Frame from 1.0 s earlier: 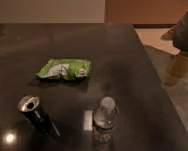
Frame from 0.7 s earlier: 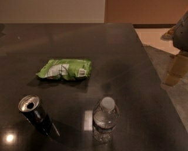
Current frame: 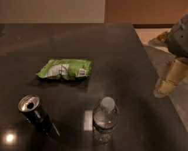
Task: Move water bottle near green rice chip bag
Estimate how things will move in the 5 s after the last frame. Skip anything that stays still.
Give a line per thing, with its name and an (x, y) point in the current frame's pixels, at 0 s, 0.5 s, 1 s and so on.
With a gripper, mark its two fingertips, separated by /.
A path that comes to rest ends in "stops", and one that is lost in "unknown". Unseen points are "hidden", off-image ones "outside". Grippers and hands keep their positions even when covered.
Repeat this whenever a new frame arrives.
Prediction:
clear plastic water bottle: (105, 120) (105, 120) (105, 120) (105, 120) (105, 120) (105, 120) (105, 120) (104, 117) (103, 107) (99, 90) (96, 72)
robot gripper: (149, 44)/(157, 96) (135, 53)/(149, 109) (124, 62)/(143, 122) (115, 69)/(137, 134) (106, 74)/(130, 143) (100, 80)/(124, 148) (95, 88)/(115, 148) (94, 96)/(105, 133) (94, 89)/(99, 117) (94, 72)/(95, 95) (95, 54)/(91, 73)

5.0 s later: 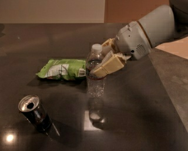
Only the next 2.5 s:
clear plastic water bottle: (96, 72) (94, 67) (94, 66) (94, 67) (95, 69) (95, 70)
robot gripper: (95, 54)/(91, 73) (92, 50)/(88, 67) (92, 51)/(88, 66) (92, 50)/(89, 68) (92, 46)/(92, 75) (92, 44)/(94, 80)

